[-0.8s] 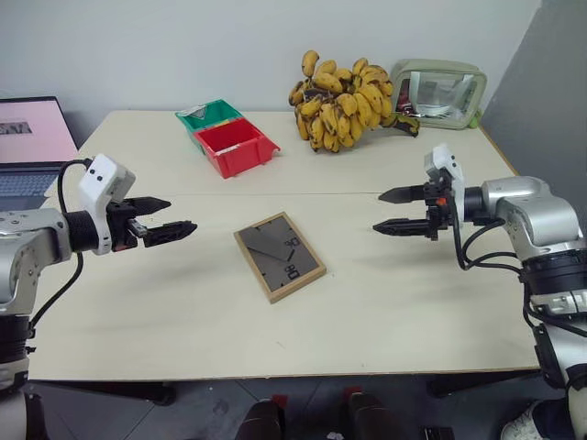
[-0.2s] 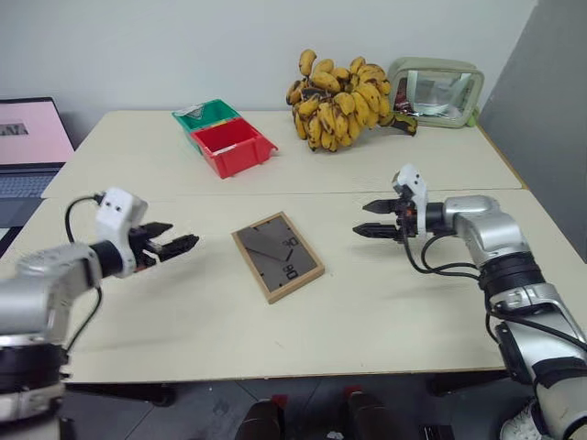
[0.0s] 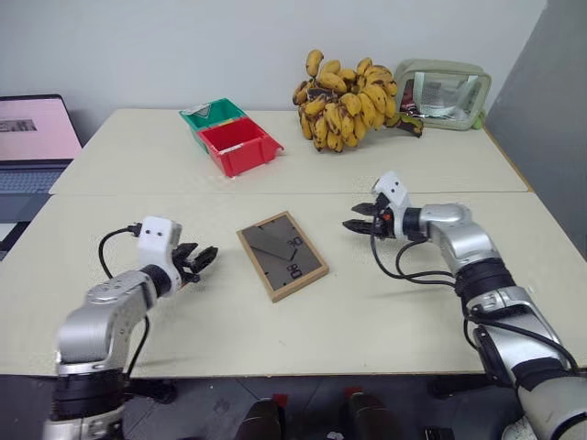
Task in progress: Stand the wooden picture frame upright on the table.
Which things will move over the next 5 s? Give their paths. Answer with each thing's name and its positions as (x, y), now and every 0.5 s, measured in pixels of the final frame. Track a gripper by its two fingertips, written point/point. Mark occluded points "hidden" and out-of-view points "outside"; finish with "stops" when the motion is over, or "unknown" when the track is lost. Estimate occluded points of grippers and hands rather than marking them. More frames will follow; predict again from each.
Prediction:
wooden picture frame: (280, 255) (280, 255) (310, 257) (319, 260) (316, 260) (316, 266) (315, 276) (316, 269) (289, 244) (282, 227) (294, 228)
left gripper: (198, 245)/(217, 248) (229, 247)/(236, 249) (269, 249)/(275, 252) (271, 267)/(277, 270) (279, 283)/(285, 281) (303, 286)/(309, 280) (321, 284)/(328, 279) (320, 289)/(326, 285) (289, 272)/(294, 269) (275, 258)/(279, 256) (280, 259)/(285, 258)
right gripper: (351, 208)/(342, 223) (319, 234)/(315, 242) (345, 244)/(341, 254) (369, 240)/(365, 246) (364, 237)/(359, 240) (345, 241)/(341, 245) (332, 245)/(328, 248) (339, 242)/(335, 246) (347, 221)/(344, 228) (319, 200)/(316, 219) (298, 206)/(297, 238)

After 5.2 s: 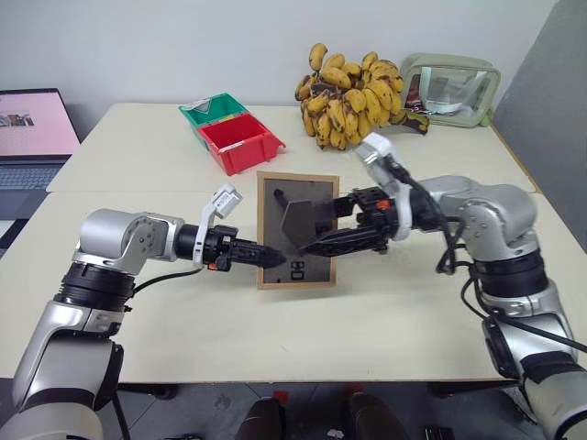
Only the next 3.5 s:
wooden picture frame: (297, 230) (304, 242) (314, 251) (317, 258) (311, 234) (299, 176) (304, 200) (308, 204)
left gripper: (281, 260)/(286, 259) (287, 271)/(292, 271) (295, 280)/(301, 280) (291, 278)/(298, 277) (263, 231)/(275, 232) (244, 211)/(276, 233) (246, 222)/(277, 244) (227, 218)/(259, 239)
right gripper: (298, 213)/(299, 249) (375, 200)/(369, 238) (354, 204)/(355, 233) (338, 216)/(342, 230) (336, 211)/(336, 226) (314, 204)/(305, 219) (314, 230)/(305, 243) (362, 232)/(352, 257)

